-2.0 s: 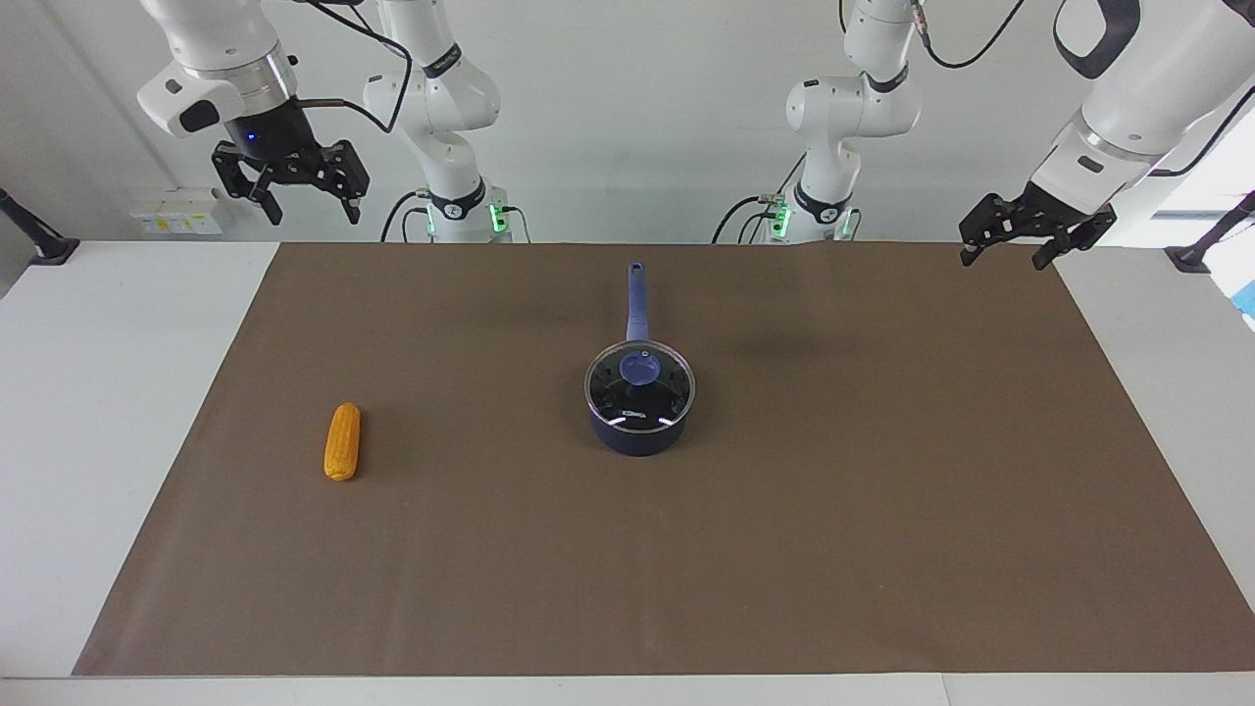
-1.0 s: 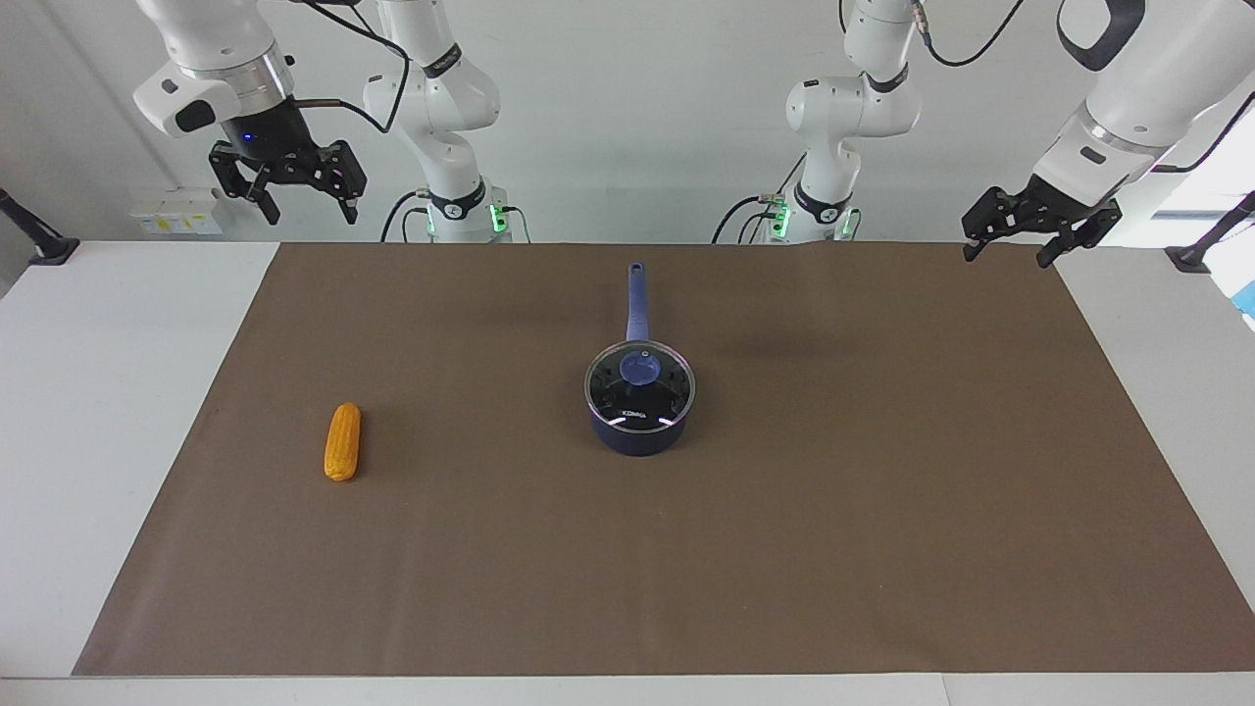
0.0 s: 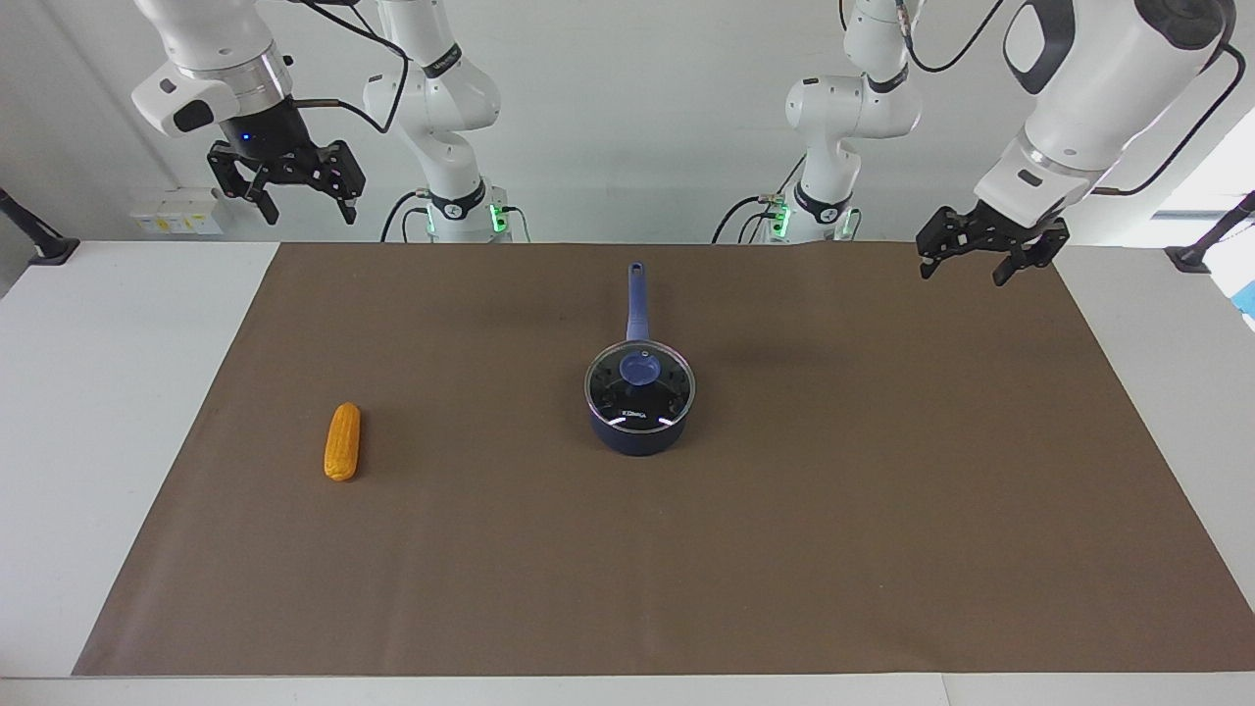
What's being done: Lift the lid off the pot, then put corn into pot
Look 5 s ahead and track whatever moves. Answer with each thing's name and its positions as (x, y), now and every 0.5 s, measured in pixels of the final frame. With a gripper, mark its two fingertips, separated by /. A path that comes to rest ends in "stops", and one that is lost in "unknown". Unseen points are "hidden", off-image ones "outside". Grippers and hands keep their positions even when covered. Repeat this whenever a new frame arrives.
glass lid with blue knob: (639, 384) (639, 384) (639, 384) (639, 384) (639, 384) (639, 384) (639, 384) (639, 384) (638, 384) (645, 381) (673, 385)
yellow corn cob: (341, 441) (341, 441) (341, 441) (341, 441) (341, 441) (341, 441) (343, 441) (341, 437) (310, 415) (300, 372) (331, 355)
robot's left gripper: (935, 273)/(1003, 279) (864, 297)/(931, 299) (795, 315)/(859, 315) (725, 339)/(785, 335) (654, 348)/(713, 348) (616, 361)/(673, 364) (609, 377)/(665, 377) (614, 375)/(666, 374) (620, 375)/(658, 375) (635, 368)/(673, 367) (669, 371)/(707, 368)
robot's right gripper: (276, 219)/(348, 219) (266, 226)/(338, 227) (272, 302)/(342, 303) (278, 406)/(343, 405) (294, 448)/(354, 444) (308, 459)/(366, 454) (312, 464)/(366, 459) (329, 459)/(353, 456) (296, 443)/(323, 441) (287, 389)/(315, 388) (344, 368)/(372, 368)

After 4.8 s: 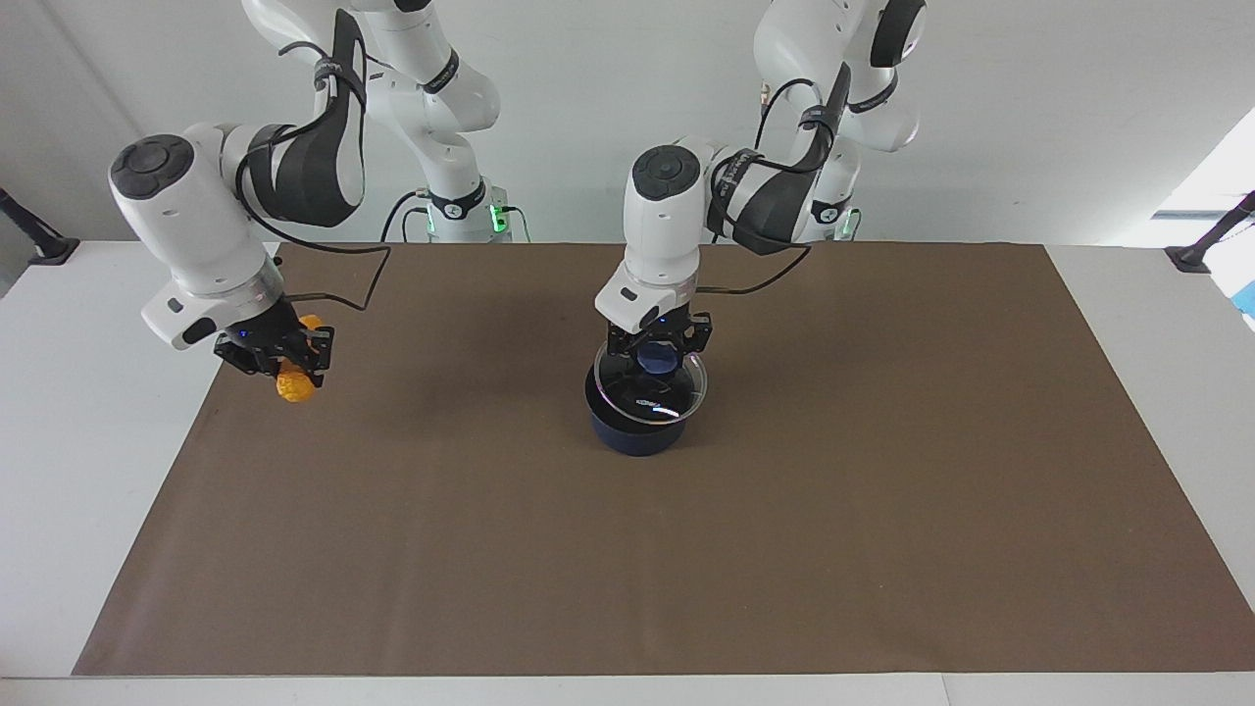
glass lid with blue knob: (651, 378) (720, 399) (796, 416) (878, 419) (912, 414) (922, 410) stops
yellow corn cob: (300, 359) (400, 348) (490, 349) (606, 380) (637, 394) (631, 395) (634, 397) (639, 402) stops
robot's left gripper: (654, 368)/(692, 365) (716, 391)/(754, 383) (810, 417)/(847, 408) (881, 419)/(916, 412) (912, 405)/(946, 400) (904, 402)/(955, 398) (893, 404)/(949, 399) (891, 379)/(949, 375) (916, 332)/(978, 330) (936, 287)/(1002, 288) (940, 275)/(1005, 276)
robot's right gripper: (316, 369)/(344, 368) (406, 364)/(434, 363) (498, 367)/(525, 366) (617, 401)/(642, 399) (621, 413)/(645, 412) (620, 409)/(643, 406) (619, 414)/(641, 410) (631, 417)/(653, 412) (625, 420)/(658, 414) (607, 414)/(662, 403) (530, 358)/(593, 351)

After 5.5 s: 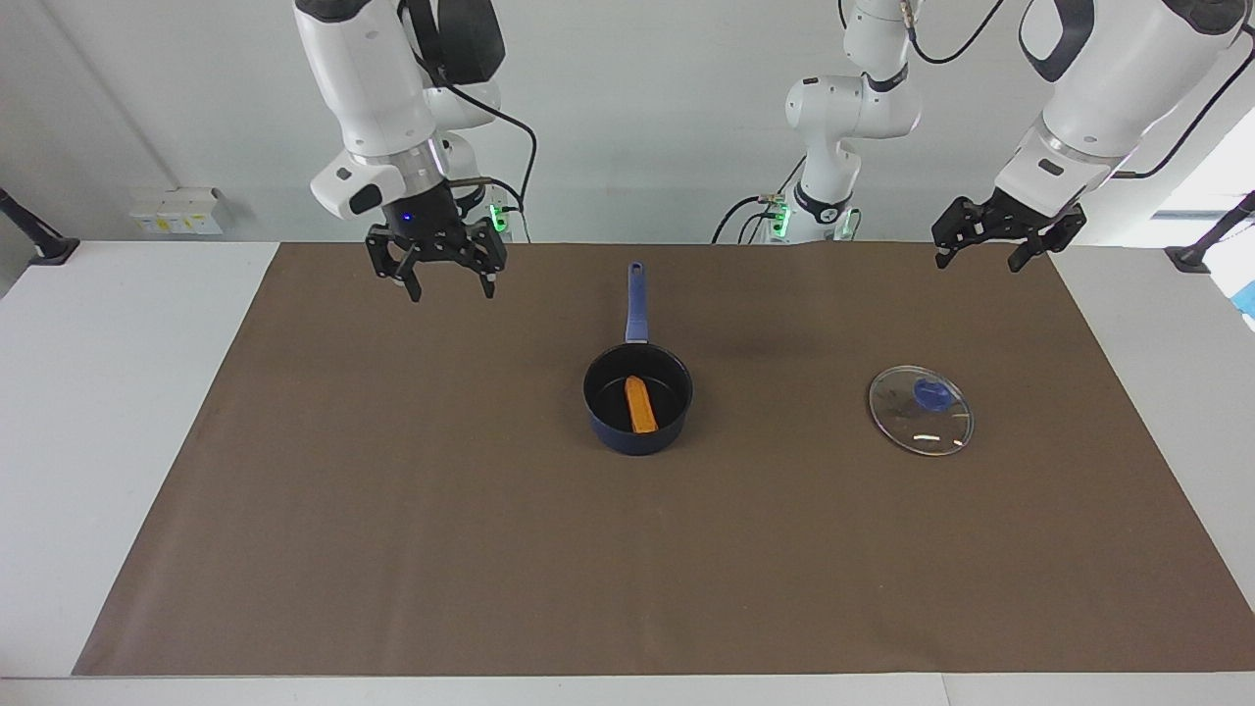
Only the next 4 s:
robot's right gripper: (415, 295)/(483, 292) (330, 230)/(403, 230) (250, 177)/(326, 180) (252, 181)/(325, 184) (260, 189)/(332, 192) (281, 211)/(353, 213) stops

